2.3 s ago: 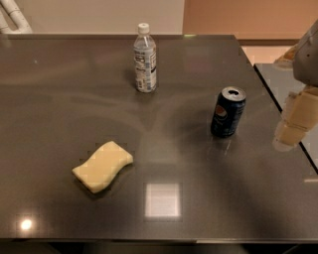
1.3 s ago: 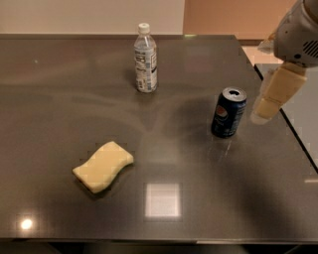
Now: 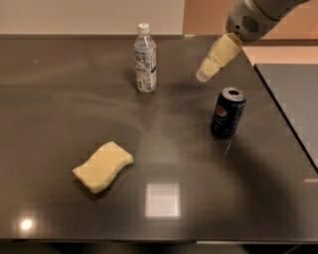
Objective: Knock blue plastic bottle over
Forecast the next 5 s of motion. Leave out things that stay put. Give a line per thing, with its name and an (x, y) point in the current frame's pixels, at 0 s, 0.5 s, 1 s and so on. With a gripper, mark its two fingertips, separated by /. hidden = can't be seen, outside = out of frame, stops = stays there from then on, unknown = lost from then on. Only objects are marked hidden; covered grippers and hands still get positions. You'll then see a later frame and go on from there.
clear plastic bottle with white cap: (146, 61) (146, 61) (146, 61) (146, 61) (146, 61) (146, 61) (146, 61) (146, 61) (146, 60) (148, 59) (154, 59)
robot gripper with beige fingers: (201, 78)/(214, 47) (185, 70)/(198, 44) (170, 64)/(186, 38) (161, 61)/(176, 39) (151, 59)/(166, 39) (145, 59)/(159, 40) (141, 60)/(155, 41) (138, 60)/(152, 42) (138, 57)/(148, 44) (141, 54)/(148, 46) (145, 55)/(152, 47)

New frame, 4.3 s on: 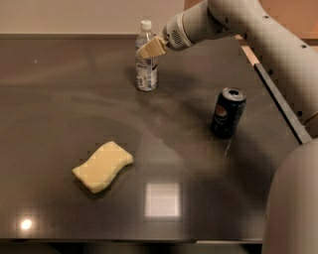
clear plastic bottle with white cap: (147, 59) (152, 59) (157, 59) (164, 60) (173, 66) (183, 72) (185, 76) (184, 80) (184, 83) (184, 87) (182, 88)
robot gripper with beige fingers: (139, 54)/(146, 46) (144, 55)/(151, 47) (148, 55)/(155, 47) (155, 58)/(161, 49) (164, 64)/(170, 55) (174, 71)/(179, 61) (175, 76)/(181, 65) (174, 81)/(179, 69) (175, 84)/(180, 72) (174, 88)/(179, 76) (172, 89)/(176, 77)

